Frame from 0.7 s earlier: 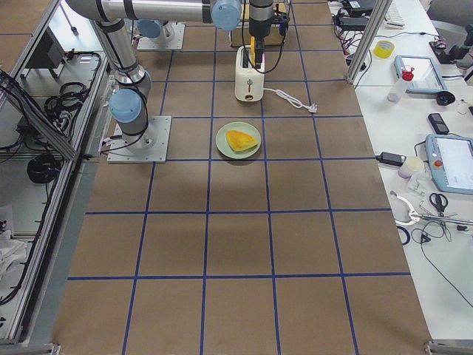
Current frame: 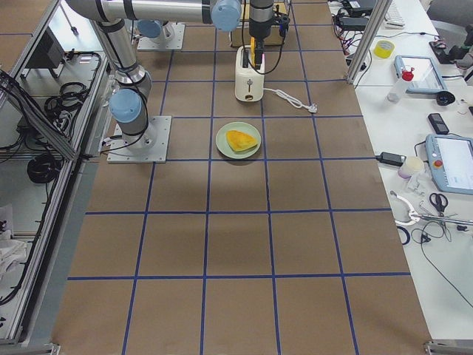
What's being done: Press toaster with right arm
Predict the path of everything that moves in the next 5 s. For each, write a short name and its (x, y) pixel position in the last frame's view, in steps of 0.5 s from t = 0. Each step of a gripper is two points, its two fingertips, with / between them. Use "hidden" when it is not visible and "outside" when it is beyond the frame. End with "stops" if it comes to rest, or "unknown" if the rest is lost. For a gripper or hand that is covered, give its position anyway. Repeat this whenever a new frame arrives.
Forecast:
robot gripper: (256, 64)/(259, 64) (256, 64)/(258, 64) (255, 65)/(257, 65) (254, 67)/(256, 67) (251, 70)/(253, 70) (248, 75)/(250, 75) (245, 80)/(247, 80) (245, 83)/(248, 83) (246, 85)/(248, 85) (247, 87)/(249, 87) (247, 89)/(249, 89)

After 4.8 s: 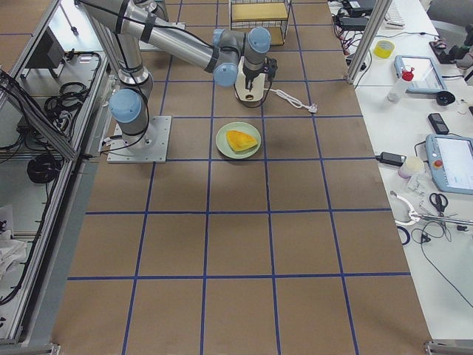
robot gripper: (247, 89)/(249, 89) (247, 90)/(249, 90) (247, 92)/(250, 92) (249, 92)/(251, 92) (251, 92)/(253, 92) (252, 90)/(254, 90) (250, 82)/(252, 82) (249, 75)/(251, 75) (247, 73)/(249, 73) (246, 71)/(248, 71) (245, 70)/(247, 70)

